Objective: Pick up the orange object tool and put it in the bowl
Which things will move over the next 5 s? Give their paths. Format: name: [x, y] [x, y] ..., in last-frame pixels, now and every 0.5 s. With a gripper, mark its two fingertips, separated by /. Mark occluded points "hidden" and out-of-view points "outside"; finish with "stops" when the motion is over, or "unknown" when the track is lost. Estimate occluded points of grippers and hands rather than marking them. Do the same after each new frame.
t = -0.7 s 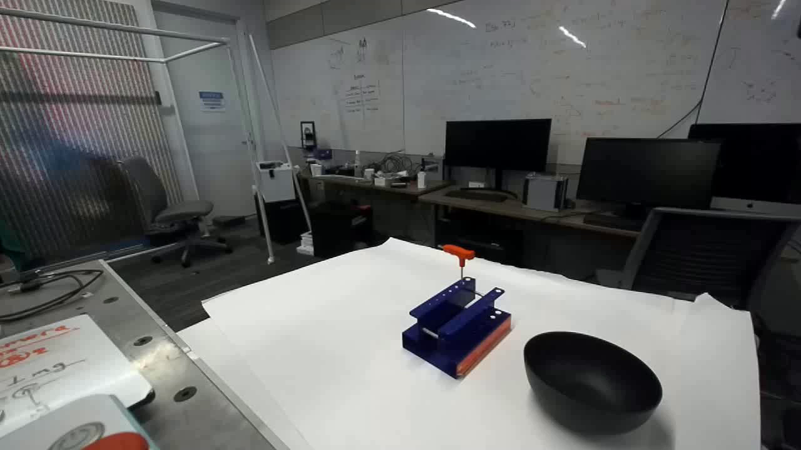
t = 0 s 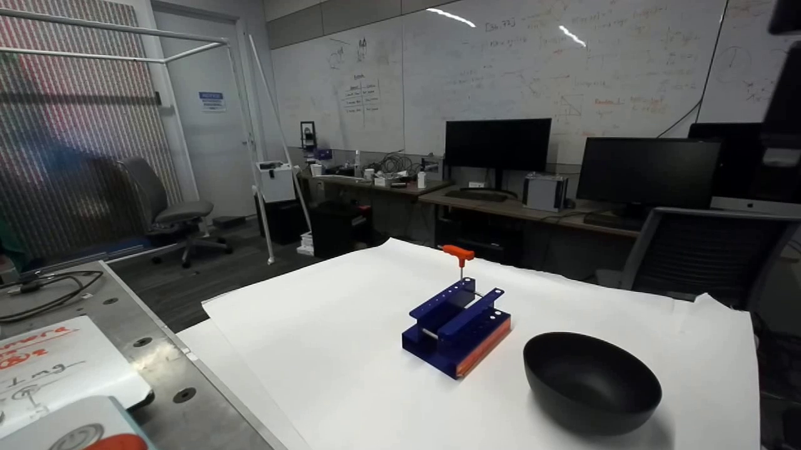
orange T-handle hex key: [461, 270] [461, 270] [461, 270] [461, 270] [461, 270] [461, 270] [461, 270] [463, 271] [503, 215] [535, 229] [561, 271]
gripper: [785, 174]/[765, 195] [593, 204]/[548, 225] [507, 216]/[462, 231] [487, 213]/[442, 225] [479, 234]/[439, 247] [475, 245]/[439, 258] [467, 256]/[448, 264] [467, 256]/[459, 260] [496, 198]/[486, 201] [554, 182]/[542, 185] [558, 248]/[546, 251]

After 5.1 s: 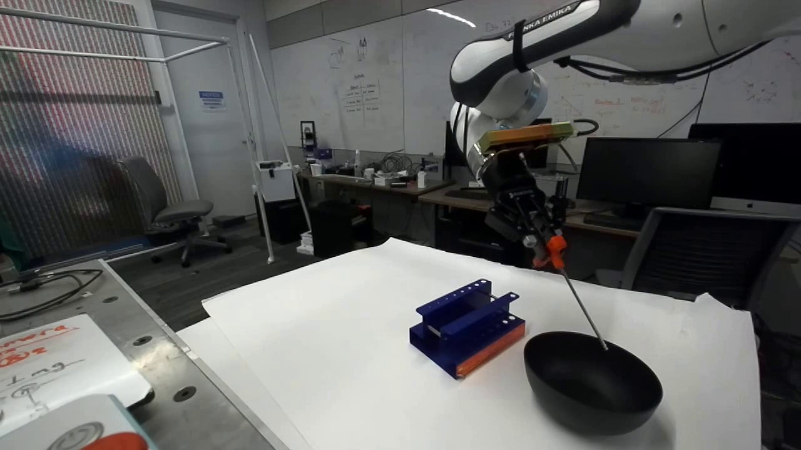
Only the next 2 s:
orange T-handle hex key: [568, 283] [560, 311] [567, 337] [569, 346] [571, 352]
gripper: [562, 257]/[549, 260] [555, 288]/[543, 291] [560, 314]/[550, 319] [573, 322]/[554, 335] [559, 288]/[520, 308]

